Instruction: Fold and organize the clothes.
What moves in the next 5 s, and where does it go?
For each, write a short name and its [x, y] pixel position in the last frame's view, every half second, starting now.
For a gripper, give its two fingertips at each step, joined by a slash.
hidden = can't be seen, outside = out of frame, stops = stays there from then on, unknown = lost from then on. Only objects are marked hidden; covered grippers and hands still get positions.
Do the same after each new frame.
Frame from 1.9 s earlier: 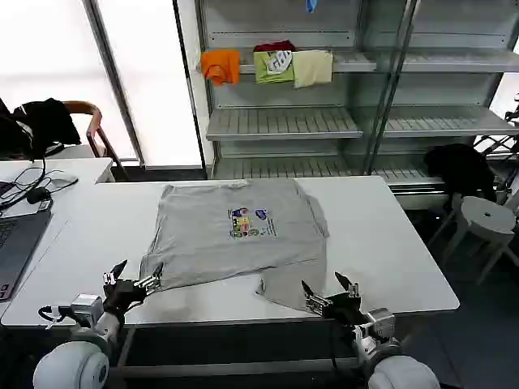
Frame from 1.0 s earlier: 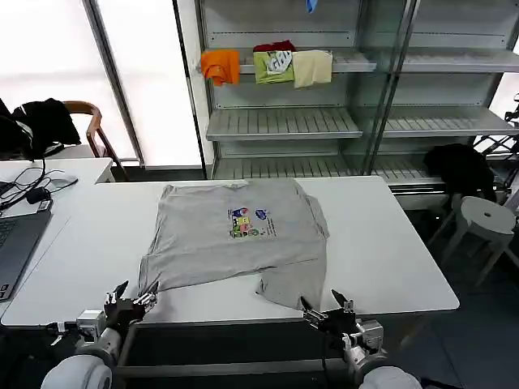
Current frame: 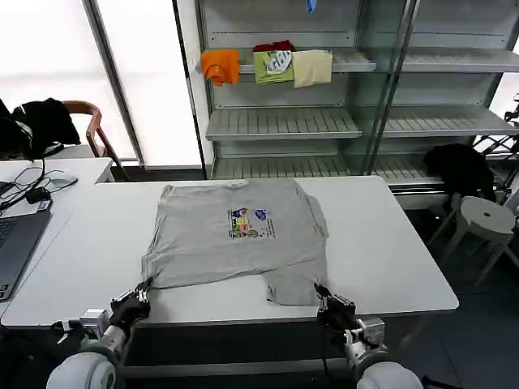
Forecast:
grey printed polo shirt: [239, 237] [238, 228] [237, 219] [237, 215] [237, 215] [237, 215] [237, 215] [237, 215] [237, 217] [237, 219] [240, 224]
robot's left gripper: [150, 267]/[150, 267] [157, 229]/[157, 229] [158, 215]/[158, 215] [157, 219]/[158, 219] [144, 219]/[169, 217] [139, 216]/[164, 214] [142, 229]/[168, 228] [150, 239]/[159, 239] [155, 245]/[156, 245] [155, 249]/[155, 249] [148, 246]/[148, 246]
robot's right gripper: [316, 264]/[316, 264] [309, 217]/[309, 217] [300, 194]/[300, 194] [294, 188]/[294, 188] [283, 185]/[306, 181] [291, 190]/[314, 186] [307, 217]/[331, 213] [317, 226]/[317, 226] [318, 227]/[318, 227] [321, 224]/[321, 224] [330, 234]/[330, 234]

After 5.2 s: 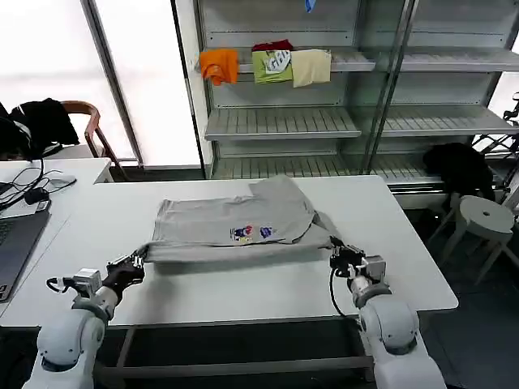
grey printed polo shirt: [242, 226] [238, 252] [236, 264] [235, 266] stops
robot's left gripper: [146, 251]/[146, 251] [133, 281]/[133, 281] [113, 293]/[143, 295] [92, 277]/[124, 277] [126, 223]/[154, 224] [147, 206]/[171, 207] [150, 215]/[172, 215] [153, 222]/[160, 222] [160, 226]/[160, 226] [158, 220]/[159, 220] [155, 215]/[155, 215]
robot's right gripper: [329, 245]/[329, 245] [329, 277]/[329, 277] [322, 296]/[352, 289] [328, 261]/[360, 255] [301, 209]/[327, 205] [279, 198]/[302, 194] [283, 200]/[304, 196] [293, 202]/[294, 202] [291, 206]/[291, 206] [287, 192]/[287, 192] [292, 196]/[292, 196]

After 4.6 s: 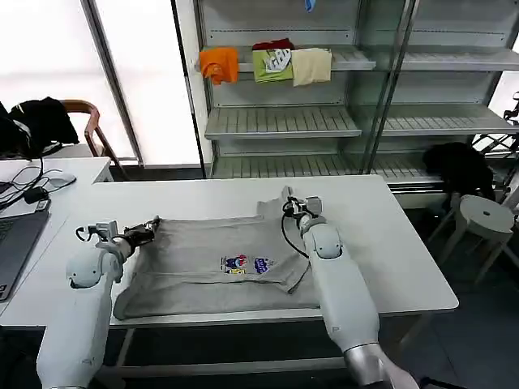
grey printed polo shirt: [233, 263] [232, 268] [231, 273] [230, 277] [230, 282] [230, 282] [230, 282] [231, 282] [226, 280] [170, 270] [139, 265]
robot's left gripper: [157, 217]/[157, 217] [154, 217]/[154, 217] [146, 230]/[147, 230] [142, 246]/[143, 246] [130, 258]/[154, 260] [128, 264]/[154, 265] [128, 271]/[153, 270] [147, 274]/[147, 274] [142, 266]/[142, 266] [78, 238]/[78, 238] [52, 215]/[52, 215]
robot's right gripper: [286, 191]/[286, 191] [298, 201]/[298, 201] [308, 226]/[308, 226] [305, 245]/[305, 245] [308, 260]/[335, 252] [330, 241]/[359, 236] [336, 214]/[366, 212] [340, 210]/[370, 209] [339, 209]/[370, 208] [335, 211]/[365, 210] [333, 215]/[362, 214]

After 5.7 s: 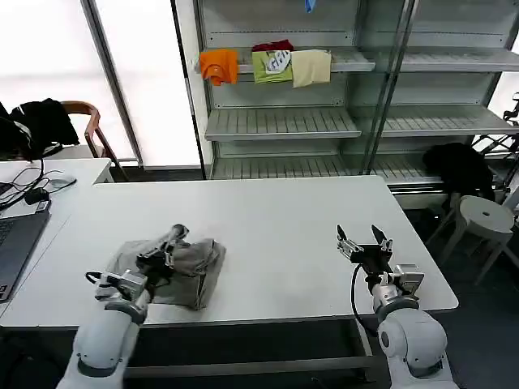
grey printed polo shirt: [165, 271] [167, 272] [170, 273] [171, 273] [172, 273] [173, 273] [173, 273] [158, 270] [69, 244] [75, 245] [126, 250]
robot's left gripper: [180, 243]/[180, 243] [196, 251]/[222, 262] [204, 247]/[231, 256] [133, 239]/[162, 242] [118, 255]/[145, 256] [124, 266]/[141, 266] [139, 272]/[140, 272] [129, 265]/[129, 265] [29, 214]/[30, 214] [54, 207]/[55, 207] [158, 233]/[159, 234]
robot's right gripper: [339, 223]/[369, 222] [337, 225]/[367, 225] [335, 227]/[365, 226] [328, 227]/[358, 225] [328, 229]/[358, 228] [326, 228]/[355, 227] [329, 229]/[358, 227] [330, 228]/[360, 226] [322, 226]/[352, 224] [328, 233]/[357, 231] [332, 237]/[361, 235]

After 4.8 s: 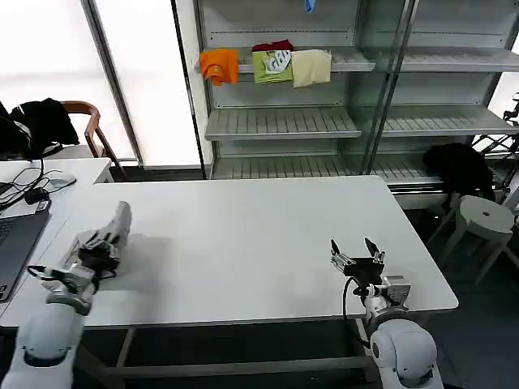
grey printed polo shirt: [96, 251] [164, 251] [204, 254] [211, 256] [211, 256] [222, 254] [237, 252] [250, 253] [255, 253] stops
robot's left gripper: [122, 232]/[123, 232] [193, 230]/[217, 238] [229, 229]/[256, 239] [188, 215]/[217, 220] [150, 225]/[179, 228] [135, 233]/[164, 234] [136, 239]/[166, 240] [132, 243]/[161, 243] [127, 245]/[155, 245] [124, 251]/[151, 250] [120, 255]/[147, 253]
robot's right gripper: [332, 237]/[361, 235] [329, 236]/[358, 234] [301, 235]/[328, 233] [252, 244]/[277, 243] [251, 257]/[251, 257] [260, 250]/[260, 250] [289, 242]/[289, 242] [296, 242]/[323, 240] [342, 236]/[372, 231] [359, 236]/[388, 231] [357, 237]/[386, 232]

